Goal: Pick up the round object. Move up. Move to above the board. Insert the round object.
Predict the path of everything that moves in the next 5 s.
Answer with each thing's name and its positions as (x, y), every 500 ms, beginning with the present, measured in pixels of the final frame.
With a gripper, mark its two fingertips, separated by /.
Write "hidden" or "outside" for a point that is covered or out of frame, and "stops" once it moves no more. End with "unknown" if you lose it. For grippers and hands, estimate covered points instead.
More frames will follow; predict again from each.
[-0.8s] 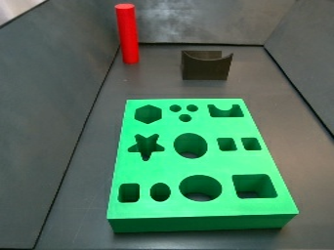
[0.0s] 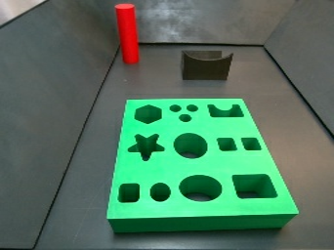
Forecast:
red cylinder: (128, 34) (128, 34) (128, 34) (128, 34) (128, 34) (129, 34) (131, 32) (131, 28) (131, 25) (128, 17) (123, 8)
gripper: outside (151, 5)/(120, 5) (152, 5)/(120, 5) (145, 1)/(113, 0) (145, 11)/(115, 10) (146, 22)/(116, 21) (137, 22)/(124, 21) (138, 21)/(124, 21) (139, 14)/(125, 14) outside outside

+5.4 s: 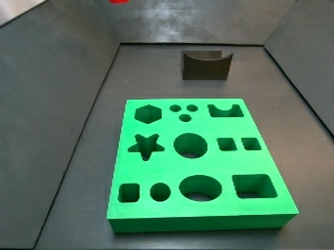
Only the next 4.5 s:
red cylinder: (119, 1) hidden (124, 1) (134, 4) (150, 9) (170, 29) (191, 55) (202, 78) (198, 88) (196, 91)
gripper: outside outside outside outside outside outside (215, 35)/(182, 35) (226, 58)/(194, 60) (217, 70)/(186, 71) (212, 85)/(181, 86)

